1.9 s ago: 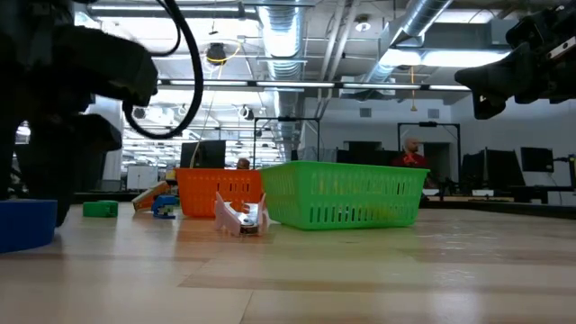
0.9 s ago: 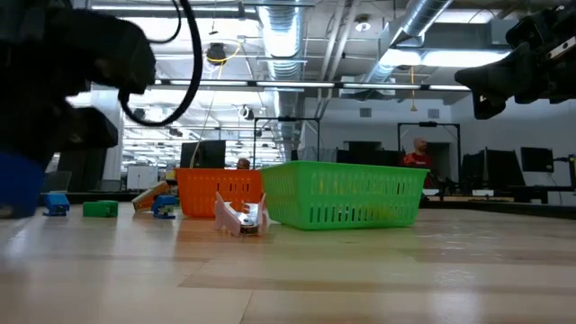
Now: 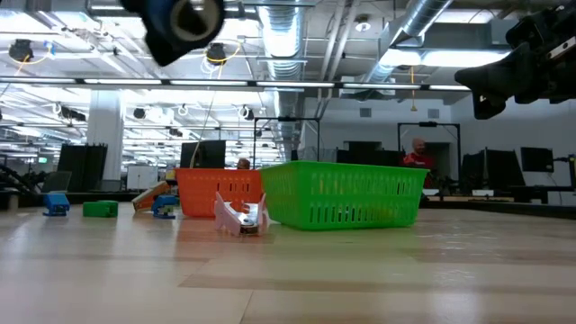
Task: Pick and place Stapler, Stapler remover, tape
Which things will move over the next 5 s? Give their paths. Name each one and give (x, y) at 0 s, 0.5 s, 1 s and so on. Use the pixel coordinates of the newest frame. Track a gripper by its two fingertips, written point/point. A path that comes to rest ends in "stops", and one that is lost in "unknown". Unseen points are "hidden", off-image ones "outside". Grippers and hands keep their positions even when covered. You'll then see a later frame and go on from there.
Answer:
blue tape roll: (184, 14) (258, 45) (293, 74) (317, 96) (325, 101) (327, 109) (332, 143) (337, 161) hidden hidden hidden
robot's left gripper: (205, 40)/(204, 35) (279, 48)/(279, 46) (301, 90)/(301, 89) (327, 104)/(327, 103) (329, 106)/(330, 105) (331, 104)/(331, 103) (336, 155)/(336, 154) (337, 159)/(340, 157) (335, 121)/(340, 113) (324, 106)/(328, 96) (281, 79)/(281, 66)

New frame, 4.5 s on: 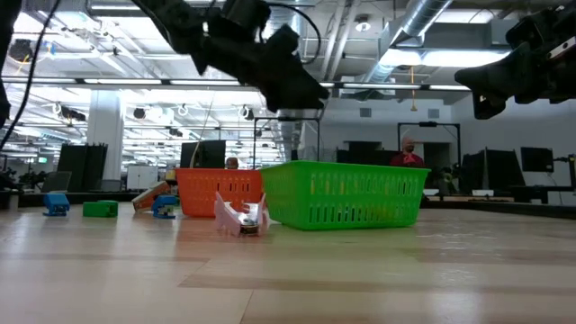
robot's left gripper: (324, 106)/(328, 96) (281, 79)/(281, 66) (247, 77)/(244, 64) (193, 107)/(193, 94) (164, 131)/(175, 121) (124, 170)/(136, 162) (123, 181)/(133, 177) (136, 182)/(146, 180) (138, 192)/(151, 192) (142, 200)/(151, 200) (143, 201)/(148, 201)

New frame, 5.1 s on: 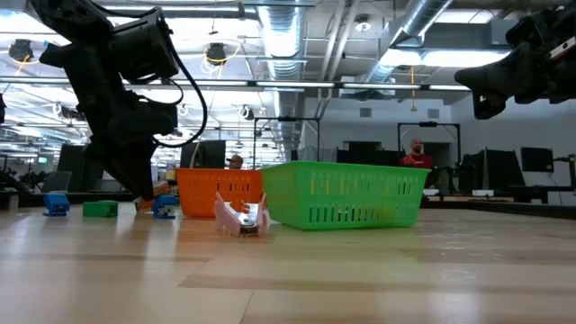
white and orange stapler: (153, 198) (163, 179) (194, 141) (237, 99) (238, 138) hidden hidden hidden hidden hidden hidden
robot's left gripper: (144, 201)/(148, 201) (155, 182)/(157, 181) (175, 143)/(177, 141) (230, 103)/(231, 101) (233, 140)/(234, 138) (228, 165)/(230, 164) (226, 166)/(231, 164) (228, 150)/(236, 143) (233, 110)/(239, 102) (246, 80)/(254, 72) (228, 84)/(238, 79)

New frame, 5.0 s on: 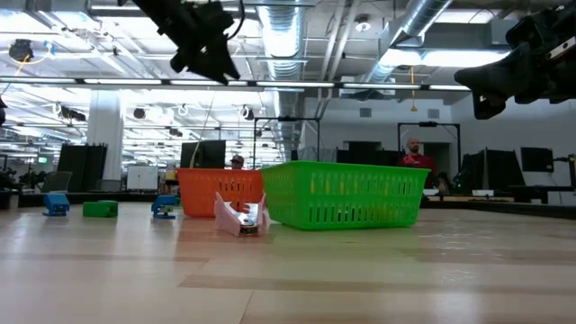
robot's left gripper: (228, 84)/(238, 79) (214, 124)/(228, 118) (195, 142)/(216, 134) (186, 154)/(214, 148) (170, 178)/(198, 179) (163, 192)/(193, 194) (153, 201)/(183, 203) (154, 203)/(181, 205) (160, 204)/(178, 205) (165, 205)/(176, 205) (171, 195)/(180, 196)

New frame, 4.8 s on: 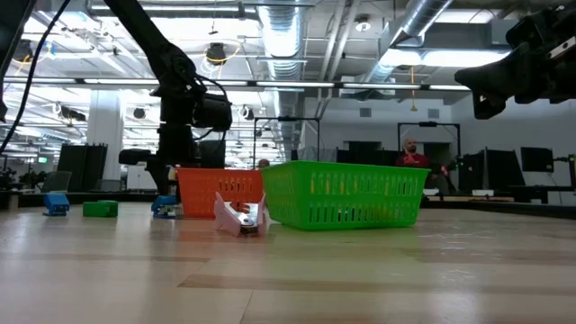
green tape roll: hidden (197, 157) (234, 138) (271, 107) (293, 84) (309, 125) hidden hidden hidden hidden hidden
robot's left gripper: (166, 204)/(175, 204) (184, 173)/(193, 173) (232, 148)/(240, 145) (273, 117)/(277, 110) (300, 79)/(303, 68) (316, 141)/(320, 132) (312, 149)/(324, 124) (292, 93)/(296, 57) (228, 107)/(229, 82) (166, 152)/(168, 133) (158, 162)/(137, 154)

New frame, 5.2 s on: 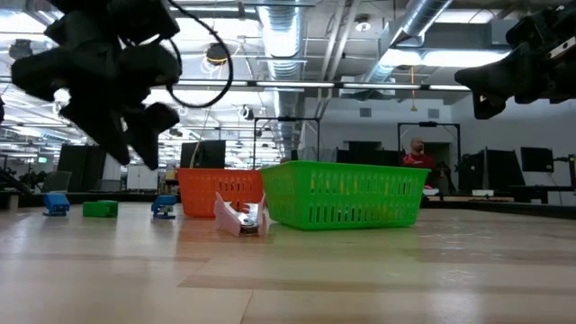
small blue stapler: (165, 207) (165, 207) (165, 207) (165, 207) (165, 207) (166, 204) (164, 189) (156, 181) (159, 148) (225, 94) (275, 86)
robot's left gripper: (153, 169)/(126, 164) (160, 184)/(133, 187) (174, 197)/(146, 206) (169, 209)/(146, 216) (164, 210)/(152, 214) (162, 211)/(153, 213) (158, 193)/(148, 194) (152, 189)/(142, 190) (158, 156)/(146, 155) (221, 102)/(214, 101) (306, 89)/(303, 87)

